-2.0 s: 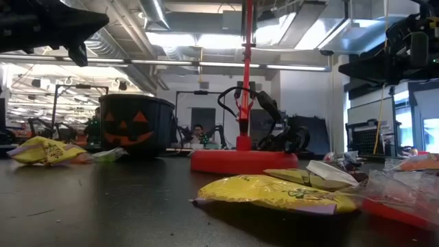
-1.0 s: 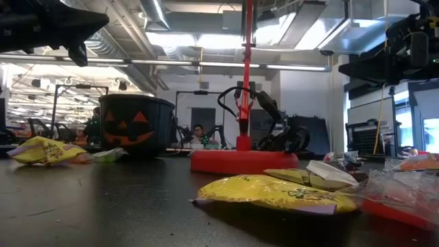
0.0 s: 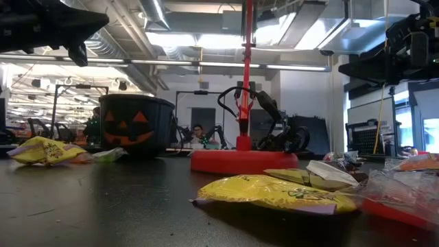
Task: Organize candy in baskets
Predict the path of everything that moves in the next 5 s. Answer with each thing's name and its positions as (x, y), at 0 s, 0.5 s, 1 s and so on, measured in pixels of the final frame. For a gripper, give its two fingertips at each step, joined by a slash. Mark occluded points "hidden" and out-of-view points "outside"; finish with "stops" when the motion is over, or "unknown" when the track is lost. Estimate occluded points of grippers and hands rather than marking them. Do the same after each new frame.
right gripper: (339, 69)/(341, 67) (339, 69)/(341, 67) (339, 69)/(341, 67) (339, 69)/(341, 67) (339, 66)/(341, 64) (341, 52)/(343, 50) (343, 38)/(345, 35) (341, 73)/(341, 70) (337, 119)/(335, 117) (333, 146)/(330, 144) (330, 144)/(325, 142)

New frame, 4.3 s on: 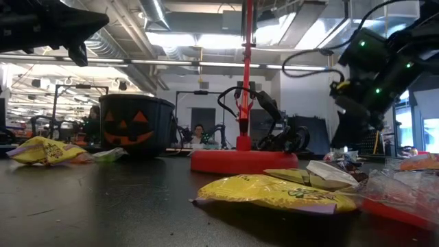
right gripper: (335, 148)/(331, 145) (331, 145)/(327, 143) (339, 149)/(334, 146) (348, 154)/(343, 152) (344, 150)/(340, 148) (338, 143)/(335, 141) (332, 136)/(330, 135) (328, 132)/(325, 130) (324, 128)/(321, 126) (324, 132)/(321, 130) (331, 151)/(327, 149)

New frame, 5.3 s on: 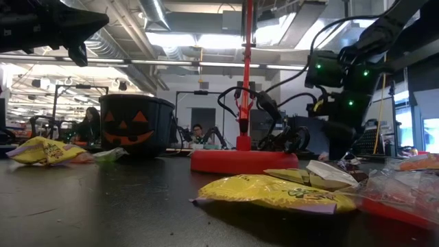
green candy in clear wrapper: (337, 161) (333, 108) (329, 55) (324, 1) hidden hidden hidden hidden hidden hidden hidden
right gripper: (335, 163)/(331, 161) (332, 108)/(328, 107) (329, 54)/(326, 54) (327, 0)/(324, 0) outside outside outside outside (414, 86)/(407, 83) (406, 145)/(399, 141) (408, 164)/(405, 161)

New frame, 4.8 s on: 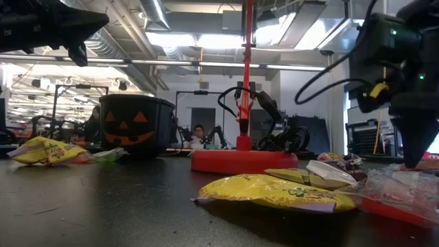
orange candy in clear wrapper: (416, 167) (407, 156) (380, 75) hidden hidden hidden hidden hidden hidden hidden hidden
dark brown wrapped candy bar: (350, 164) (350, 164) (350, 164) (350, 164) (350, 164) (350, 164) (350, 164) (350, 164) (351, 164) (354, 165) (335, 135)
right gripper: (412, 168)/(408, 165) (402, 158)/(399, 155) (374, 75)/(370, 72) outside outside outside (368, 101)/(363, 98) (362, 133)/(357, 131) (358, 158)/(353, 155) (358, 163)/(353, 160) (338, 134)/(335, 132)

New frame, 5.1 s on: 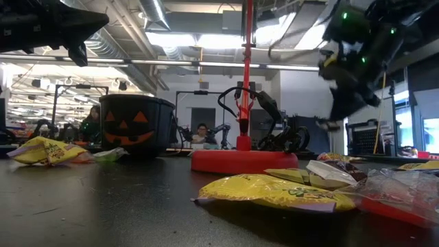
dark brown wrapped candy bar: (329, 125) (303, 72) (297, 44) (298, 30) (296, 9) (294, 4) (291, 2) (287, 3) (285, 4) (282, 6) (275, 9)
left gripper: (109, 20)/(106, 16) (109, 20)/(106, 16) (108, 18)/(106, 14) (106, 10)/(103, 6) (107, 4)/(105, 1) (124, 0)/(122, 0) (177, 0)/(175, 0) (227, 1)/(225, 0) (246, 9)/(242, 0) (247, 17)/(241, 0) (247, 21)/(241, 0)
right gripper: (332, 124)/(329, 121) (305, 71)/(303, 67) (300, 44)/(299, 40) (302, 30)/(300, 26) (300, 7)/(298, 3) (298, 2)/(296, 0) (295, 1)/(293, 0) (291, 1)/(289, 0) (289, 2)/(287, 0) (286, 4)/(284, 0) (278, 7)/(276, 2)

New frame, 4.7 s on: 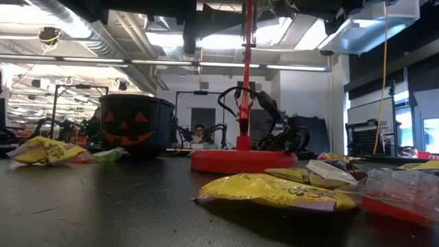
dark brown wrapped candy bar: (281, 7) (271, 10) (260, 13) (256, 15) (255, 15) (251, 17) (244, 41) (231, 99) (217, 156) (215, 167) (217, 168)
left gripper: (248, 20)/(241, 0) (247, 22)/(241, 0) (247, 24)/(241, 0) (245, 29)/(240, 0) (248, 27)/(242, 0) (248, 26)/(244, 5) (243, 30)/(240, 18) (226, 48)/(222, 33) (210, 65)/(205, 48) (223, 113)/(204, 77) (237, 165)/(214, 125)
right gripper: (285, 5)/(283, 1) (274, 8)/(272, 3) (263, 10)/(261, 5) (259, 11)/(257, 7) (257, 12)/(255, 7) (254, 14)/(252, 9) (253, 15)/(251, 9) (252, 16)/(250, 7) stops

